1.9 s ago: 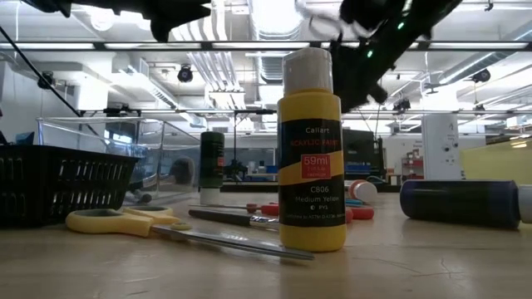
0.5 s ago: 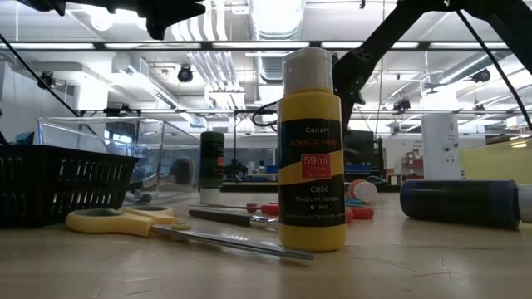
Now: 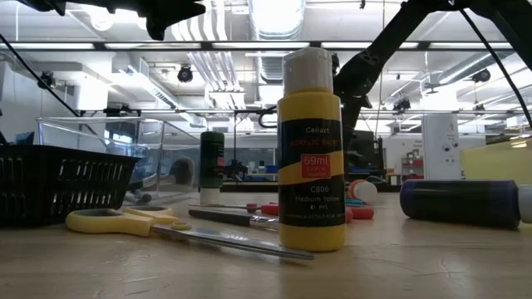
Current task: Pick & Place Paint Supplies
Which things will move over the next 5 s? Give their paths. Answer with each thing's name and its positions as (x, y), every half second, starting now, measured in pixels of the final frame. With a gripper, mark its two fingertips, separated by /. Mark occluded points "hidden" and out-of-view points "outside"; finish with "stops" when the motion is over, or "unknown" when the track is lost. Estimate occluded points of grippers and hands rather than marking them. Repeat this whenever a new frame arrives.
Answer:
thin dark paintbrush: hidden hidden hidden (271, 66) (262, 57) (260, 56) (258, 56) (231, 66) (178, 102) (151, 148) (146, 173)
robot's left gripper: (205, 8)/outside (205, 12)/outside (211, 19)/(212, 8) (244, 32)/(247, 24) (254, 29)/(257, 20) (259, 26)/(263, 16) (266, 26)/(266, 25) (255, 47)/(255, 46) (188, 73)/(188, 73) (165, 107)/(165, 105) (204, 51)/(204, 48)
robot's right gripper: (316, 199)/(322, 199) (300, 154)/(300, 154) (289, 63)/(289, 63) (264, 21)/(264, 21) (258, 8)/(258, 8) (254, 6)/(254, 6) (254, 6)/(254, 6) outside outside (297, 1)/(297, 1) (304, 52)/(304, 52)

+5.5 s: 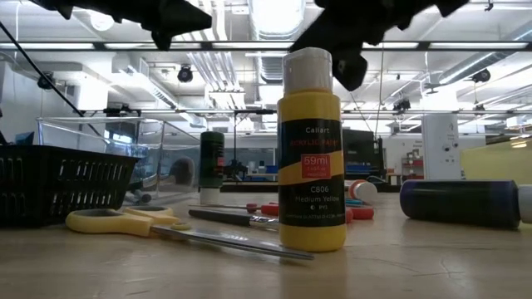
thick black-handled paintbrush: (239, 218) (239, 218) (239, 218) (239, 218) (239, 218) (239, 218) (241, 219) (245, 219) (244, 217) (226, 213) (225, 213)
robot's left gripper: (211, 24)/(211, 20) (198, 12)/(197, 8) (166, 6)/(165, 1) stops
robot's right gripper: (287, 54)/(287, 55) (235, 53)/(248, 71) (236, 136)/(257, 145) (248, 165)/(269, 170) (242, 168)/(264, 175) (247, 201)/(270, 205) (253, 225)/(278, 227) (272, 249)/(294, 248) (277, 249)/(279, 249) (247, 189)/(247, 189) (240, 169)/(241, 169)

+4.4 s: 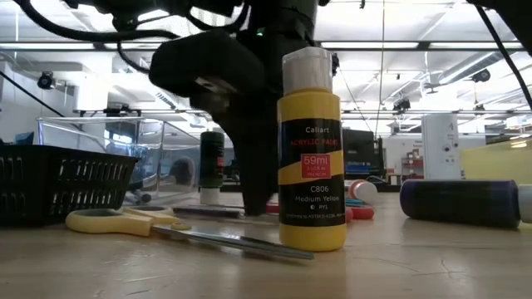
yellow acrylic paint bottle: (311, 151) (311, 151) (311, 151) (311, 151) (311, 151) (313, 151) (313, 151) (316, 151) (326, 151) (329, 151) (331, 151)
thick black-handled paintbrush: (227, 213) (224, 213) (226, 213) (226, 213) (224, 213) (224, 213) (224, 213) (225, 213) (229, 203) (236, 156) (236, 114)
robot's right gripper: (252, 208)/(252, 208) (245, 169)/(246, 169) (248, 179)/(249, 179) (267, 217)/(267, 217) (270, 232)/(271, 232) (237, 197)/(238, 197) (244, 180)/(255, 182) (267, 205)/(283, 203) (279, 226)/(293, 222) (281, 218)/(282, 218) (255, 105)/(256, 105)

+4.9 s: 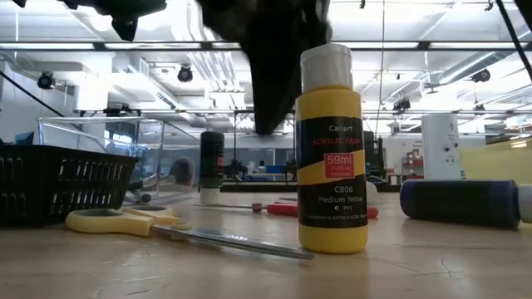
thick black-handled paintbrush: (243, 119) (209, 96) (176, 72) (151, 87) (144, 103) (138, 157) (133, 193) stops
robot's left gripper: (167, 7)/(165, 2) (163, 20)/(161, 16) (163, 20)/(161, 15) (165, 14)/(163, 9) stops
robot's right gripper: (262, 131)/(263, 131) (223, 81)/(223, 81) (191, 77)/(191, 77) (171, 110)/(171, 110) (164, 122)/(165, 122) (162, 120)/(163, 121) (152, 109)/(168, 120) (161, 77)/(178, 90) (231, 71)/(244, 81) (367, 49)/(373, 55) (415, 62)/(420, 67)

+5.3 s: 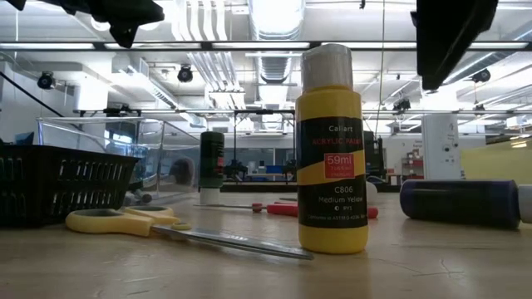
robot's left gripper: (165, 17)/(163, 12) (166, 14)/(164, 10) (167, 9)/(165, 4) (167, 10)/(165, 5) (180, 8)/(178, 2) outside outside outside (334, 36)/(289, 7) (352, 49)/(306, 15) (362, 68)/(322, 40)
robot's right gripper: (422, 80)/(428, 93) (405, 85)/(412, 104) (369, 21)/(373, 62) (424, 15)/(411, 61) (458, 37)/(435, 75) (448, 41)/(439, 54) (496, 3)/(476, 34) outside/(489, 29) outside/(489, 29) outside/(490, 29) outside/(490, 32)

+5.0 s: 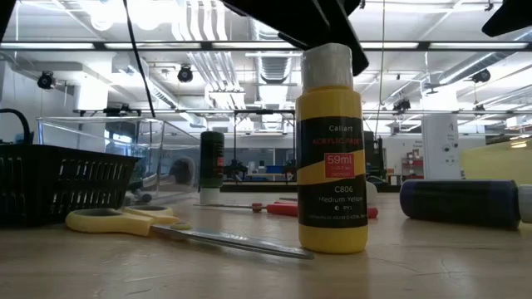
yellow acrylic paint bottle: (331, 151) (329, 151) (320, 137) (276, 114) (197, 109) (119, 104) (59, 104) (28, 114) (8, 129) (4, 152) (2, 170)
robot's left gripper: (362, 68)/(322, 40) (357, 81)/(325, 61) (355, 91)/(339, 80) (292, 26)/(274, 7) (187, 13)/outside (113, 64)/(100, 50) (93, 84)/(81, 72) (45, 94)/(26, 82) (21, 106)/(2, 96) outside (4, 120)/outside

